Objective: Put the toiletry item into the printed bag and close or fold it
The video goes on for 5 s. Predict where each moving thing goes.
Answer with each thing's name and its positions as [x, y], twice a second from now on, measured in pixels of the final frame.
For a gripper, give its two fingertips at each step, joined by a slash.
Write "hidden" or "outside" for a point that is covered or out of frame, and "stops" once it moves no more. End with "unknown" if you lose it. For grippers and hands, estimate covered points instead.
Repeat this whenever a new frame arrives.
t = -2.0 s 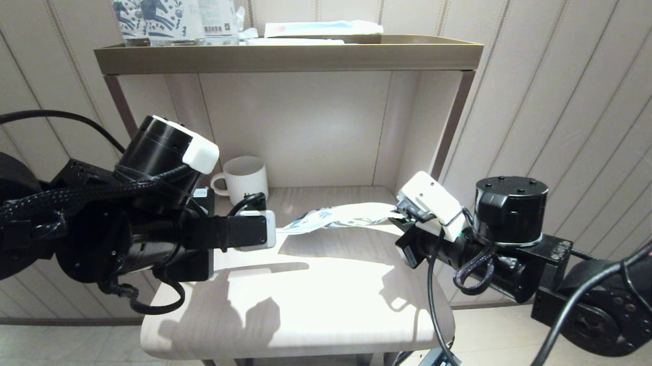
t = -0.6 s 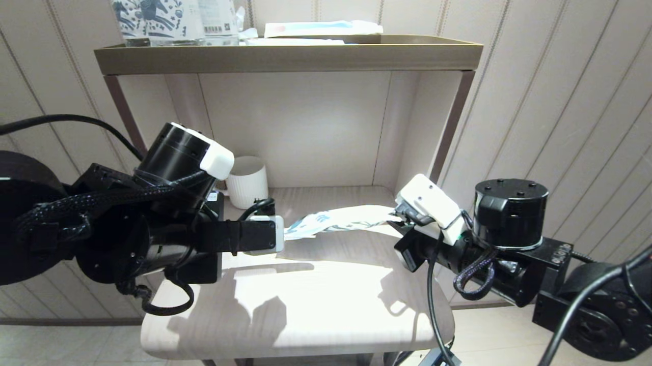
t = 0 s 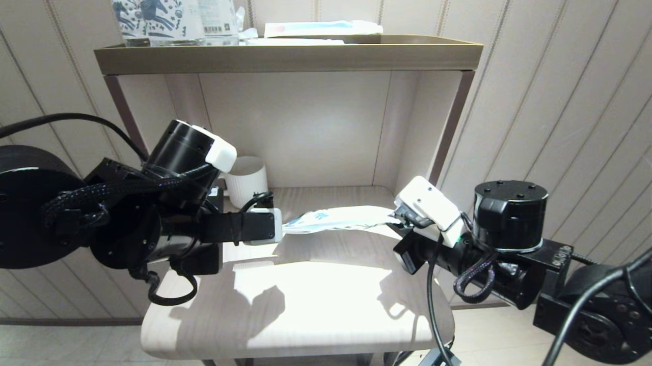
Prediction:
white bag with blue horse print: [336, 220] [333, 223] [330, 226] [330, 228] stops
robot's left gripper: [228, 227]/[228, 228] [245, 216]/[245, 217] [278, 216]/[278, 218] [308, 218]/[308, 220] [316, 224]/[316, 225] [309, 220]/[309, 221] [308, 212]/[307, 230] [309, 195]/[306, 240] [304, 181]/[302, 238] [262, 162]/[266, 225] [192, 180]/[215, 245]
robot's right gripper: [386, 220]/[387, 219] [380, 227]/[381, 226] [377, 231]/[379, 229] [376, 233]/[377, 232] [376, 235]/[377, 233] [374, 235]/[376, 233] [374, 235]/[375, 234] [373, 236]/[374, 235] [374, 234]/[376, 233] [375, 229]/[376, 228] [373, 223]/[374, 222]

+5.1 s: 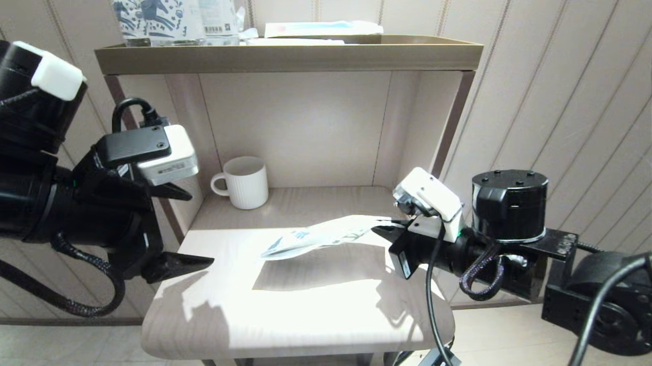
white bag with blue horse print: [332, 234] [330, 226] [327, 216] [321, 221] [320, 225] [320, 227] [320, 230] [318, 236] stops
robot's left gripper: [190, 195]/[213, 260] [233, 207]/[253, 269] [247, 209]/[259, 260] [260, 213]/[271, 258] [268, 218]/[278, 265] [269, 220]/[279, 268] [277, 229]/[283, 262] [283, 249]/[283, 250] stops
robot's right gripper: [372, 225]/[374, 223] [374, 217]/[376, 216] [374, 210]/[376, 209] [371, 214]/[372, 213] [367, 218]/[369, 217] [366, 220]/[368, 219] [366, 219]/[368, 218] [366, 220]/[368, 219] [367, 222]/[368, 221] [367, 228]/[368, 227] [358, 236]/[377, 221]

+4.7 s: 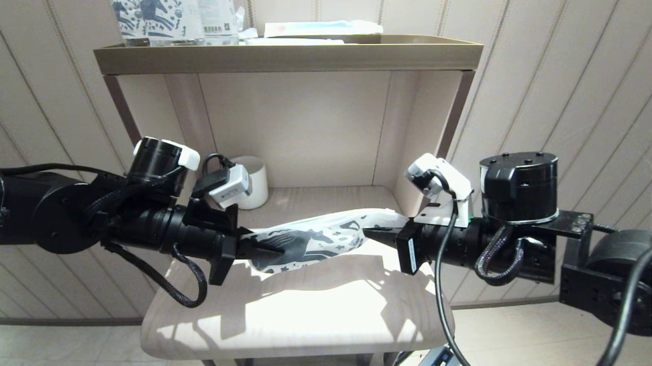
white bag with blue horse print: [322, 239] [323, 237] [326, 242] [329, 244] [332, 246] [332, 248] [331, 248] [330, 248] [328, 248] [323, 252] [318, 255]
robot's left gripper: [284, 250]/[284, 251] [284, 250]/[284, 251] [283, 252]/[283, 253] [284, 255]/[284, 257] [285, 257]/[284, 259] [284, 259]/[284, 260] [284, 259]/[283, 261] [284, 260]/[283, 261] [283, 262]/[283, 263] [283, 254]/[282, 277] [274, 221]/[271, 265]
robot's right gripper: [364, 231]/[371, 226] [357, 235]/[382, 215] [364, 266]/[386, 230] [403, 238]/[411, 198] [385, 255]/[389, 210] [378, 265]/[382, 218] [371, 266]/[376, 220] [369, 251]/[371, 229] [367, 243]/[367, 241] stops

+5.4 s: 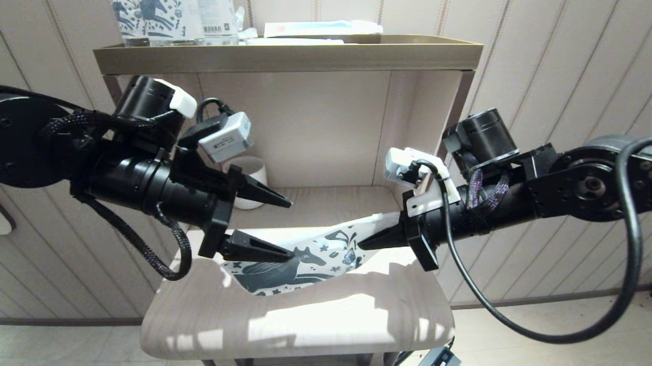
white bag with blue horse print: [312, 256] [306, 256] [302, 258] [300, 259] [301, 258] [307, 252] [314, 246] [322, 242] [337, 241] [362, 240] [385, 239]
robot's left gripper: [291, 203]/[294, 256] [335, 195]/[351, 247] [346, 195]/[366, 247] [349, 195]/[371, 246] [353, 202]/[367, 234] [362, 221]/[363, 223] [361, 221]/[362, 223] [360, 223]/[360, 226] [356, 222]/[357, 225] [351, 219]/[352, 221] [342, 210]/[343, 212]
robot's right gripper: [359, 246]/[360, 244] [347, 243]/[348, 241] [343, 246]/[344, 244] [340, 247]/[341, 245] [340, 248]/[340, 246] [337, 249]/[337, 247] [347, 246]/[348, 244] [360, 242]/[361, 241] [374, 244]/[375, 242] [397, 244]/[397, 243] [419, 245]/[419, 243]

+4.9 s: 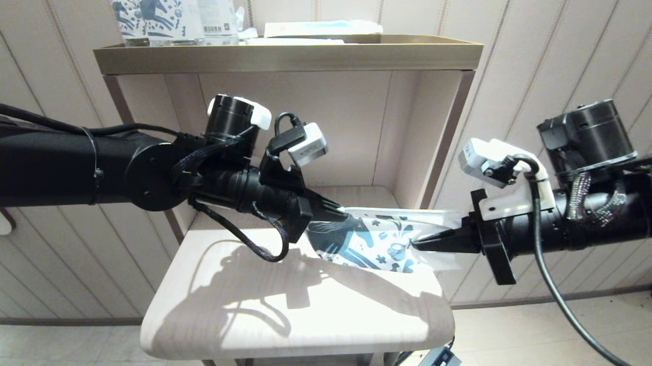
white bag with blue horse print: [382, 239] [405, 244] [424, 251] [422, 247] [419, 243] [414, 238] [396, 231] [377, 224] [367, 225] [365, 225] [358, 222]
robot's left gripper: [343, 210]/[344, 212] [340, 211]/[341, 213] [340, 212]/[341, 214] [341, 213]/[341, 215] [341, 212]/[342, 214] [341, 213]/[342, 215] [336, 205]/[337, 206] [322, 193]/[323, 194] [316, 186]/[324, 198] [294, 164]/[311, 187] [233, 97]/[262, 123]
robot's right gripper: [416, 245]/[416, 243] [439, 251]/[439, 248] [459, 259]/[459, 256] [465, 264]/[465, 261] [453, 251]/[453, 249] [440, 251]/[440, 249] [429, 245]/[430, 244] [404, 235]/[404, 234] [391, 237]/[392, 236] [390, 236]/[390, 235] [383, 230]/[383, 229]

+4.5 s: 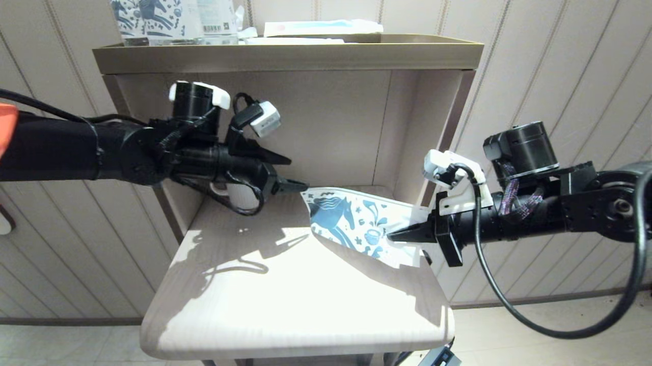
white bag with blue horse print: [365, 225] [357, 221] [350, 223] [346, 226] [351, 225] [352, 222] [350, 226] stops
robot's left gripper: [291, 161]/[309, 184] [228, 92]/[258, 116] [199, 61]/[232, 85] [163, 36]/[198, 69] [161, 37]/[196, 70] [165, 40]/[200, 73] [167, 42]/[202, 75] [168, 51]/[202, 86] [78, 135]/[79, 168] outside outside
robot's right gripper: [389, 236]/[390, 235] [382, 230]/[383, 229] [377, 231]/[378, 230] [365, 231]/[371, 221] [369, 211]/[370, 210] [369, 213]/[370, 212] [361, 217]/[368, 207] [362, 212]/[381, 186] [417, 239]/[441, 193] [603, 301]/outside outside

